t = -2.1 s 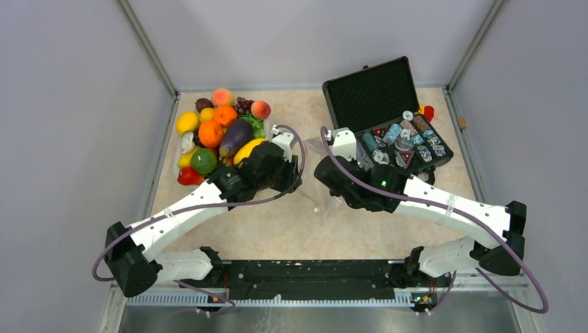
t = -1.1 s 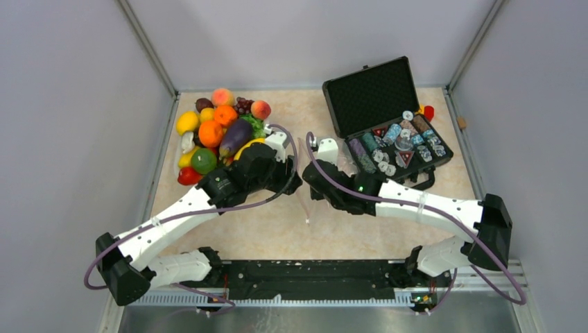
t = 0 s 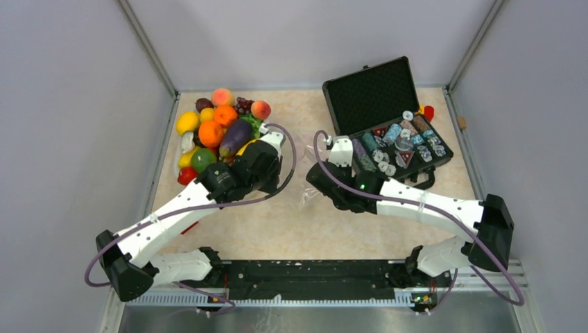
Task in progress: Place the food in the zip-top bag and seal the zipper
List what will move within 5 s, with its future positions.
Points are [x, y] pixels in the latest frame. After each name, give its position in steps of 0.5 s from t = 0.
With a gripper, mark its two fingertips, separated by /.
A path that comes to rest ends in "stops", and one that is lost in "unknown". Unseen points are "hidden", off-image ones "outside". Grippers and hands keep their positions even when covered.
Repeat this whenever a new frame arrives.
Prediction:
robot's left gripper: [278, 180]/[278, 180] [296, 181]/[296, 181] [297, 180]/[297, 180] [282, 178]/[289, 179] [273, 175]/[294, 181] [248, 171]/[272, 176] [244, 168]/[261, 171] [248, 167]/[260, 169] [249, 167]/[257, 169] [249, 163]/[256, 165] [243, 167]/[250, 169]
robot's right gripper: [332, 178]/[332, 178] [330, 174]/[330, 174] [328, 176]/[328, 176] [320, 175]/[320, 175] [314, 174]/[314, 174] stops

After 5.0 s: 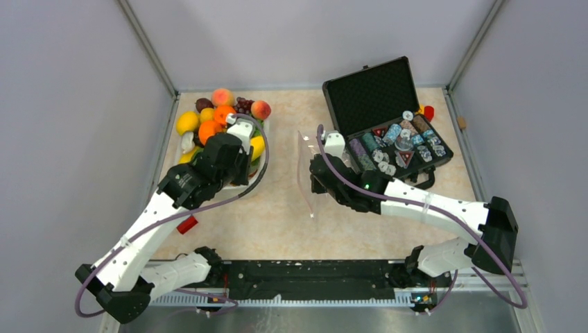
clear zip-top bag: [323, 174] [323, 174] [323, 174] [324, 174] [324, 173] [322, 172] [311, 168] [309, 167] [313, 167] [310, 166] [317, 167]
green chili pepper: [244, 175] [244, 173] [247, 172] [273, 171] [291, 176] [292, 175] [271, 175] [273, 174] [292, 173] [292, 177] hidden
robot's left gripper: [243, 167]/[250, 169] [242, 170]/[249, 172] [241, 172]/[248, 174] [256, 171]/[262, 174] [271, 174]/[276, 177] [274, 171]/[280, 173] [267, 170]/[273, 172] [273, 169]/[279, 171] [284, 166]/[291, 168] [276, 163]/[282, 166] [291, 163]/[302, 167]
robot's right gripper: [312, 175]/[312, 175] [312, 175]/[312, 175] [312, 175]/[312, 175] [312, 175]/[312, 175] [313, 174]/[313, 174] [312, 173]/[312, 173] [312, 173]/[312, 173] [310, 175]/[310, 175] [316, 173]/[316, 173] [319, 177]/[319, 177] [324, 169]/[324, 169]

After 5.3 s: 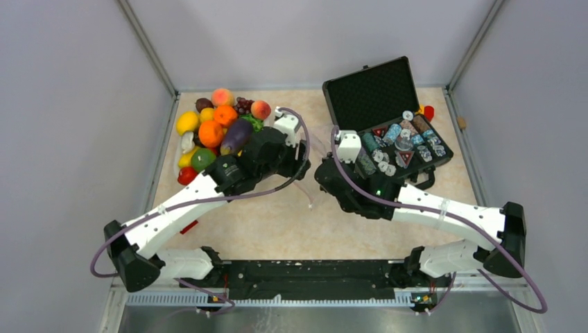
purple eggplant: [235, 138] [235, 138] hidden hidden hidden hidden hidden hidden [277, 175] [287, 174] [293, 167]
robot's left gripper: [291, 157]/[309, 164] [231, 142]/[259, 147] [231, 140]/[258, 148] [224, 140]/[250, 145] [221, 137]/[244, 141] [225, 143]/[241, 146] [221, 137]/[237, 139] [249, 156]/[261, 162] [265, 181]/[274, 187] [272, 182]/[284, 186] [279, 170]/[294, 174]
robot's right gripper: [325, 169]/[325, 169] [319, 169]/[319, 169] [314, 171]/[314, 171] [312, 171]/[312, 171] [312, 171]/[312, 171] [312, 171]/[312, 171] [311, 170]/[311, 170] [309, 170]/[309, 170] [308, 169]/[308, 169] [307, 170]/[307, 170] [302, 174]/[302, 174]

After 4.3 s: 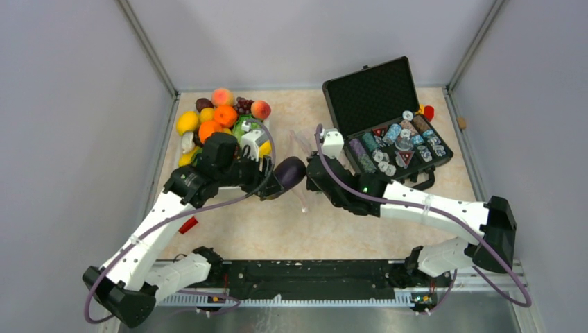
clear zip-top bag: [318, 171] [315, 171] [314, 172] [320, 165] [337, 155] [346, 164] [334, 176] stops
purple eggplant: [285, 177] [291, 169] [302, 168] [315, 178] [335, 170] [356, 176] [351, 192] stops
yellow mango: [255, 153] hidden hidden [255, 153] [255, 153] [255, 153] [255, 153] [254, 153] [252, 155] [248, 153] [269, 157]
robot's left gripper: [272, 183]/[283, 188] [274, 173]/[288, 177] [277, 164]/[299, 170] [243, 143]/[272, 151] [220, 144]/[251, 146] [242, 148]/[268, 157] [245, 145]/[269, 159] [249, 142]/[269, 158] [252, 147]/[266, 157] [247, 140]/[261, 151] [263, 143]/[275, 155]
robot's right gripper: [307, 170]/[307, 170] [303, 175]/[303, 175] [305, 171]/[305, 171] [317, 157]/[317, 157] [363, 135]/[363, 135] [328, 160]/[328, 160] [321, 165]/[321, 165] stops

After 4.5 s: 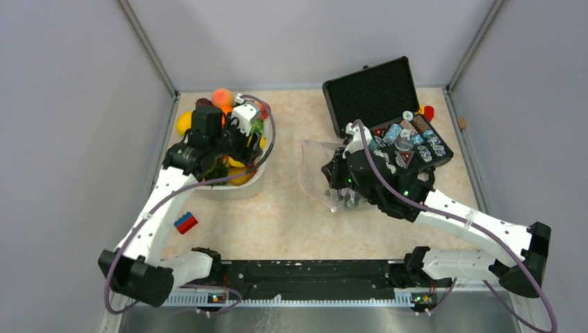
green chili pepper: [348, 200] [347, 200] [346, 200] [345, 200] [340, 203] [332, 209] stops
purple eggplant: [351, 193] [350, 193] [350, 193] [349, 192] [346, 195] [340, 199] stops
yellow mango: [248, 153] [269, 157] [290, 161] [309, 164] [316, 170] [327, 179] [331, 181] stops
robot's left gripper: [247, 140]/[261, 151] [264, 143]/[275, 155] [295, 155]/[299, 166] [309, 154]/[315, 163] [308, 144]/[320, 154] [305, 143]/[323, 159] [272, 139]/[297, 154] [234, 164]/[262, 171] [227, 170]/[255, 175] [230, 171]/[253, 176] [234, 171]/[251, 175]

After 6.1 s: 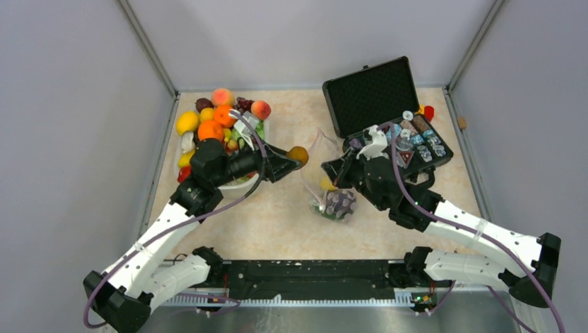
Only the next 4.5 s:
round orange-brown fruit: [298, 156] [307, 169] [317, 182] [325, 192] stops
red-orange peach: [260, 109] [260, 109] [260, 109] [260, 109] [260, 109] [260, 109] [261, 109] [267, 106] [287, 117] [299, 101]
robot's left gripper: [293, 155]/[301, 162] [308, 160]/[318, 166] [304, 159]/[323, 167] [277, 140]/[301, 154] [242, 131]/[269, 138] [237, 126]/[261, 132] [238, 131]/[261, 137] [251, 136]/[253, 137] [251, 135]/[251, 135] [259, 131]/[259, 131]

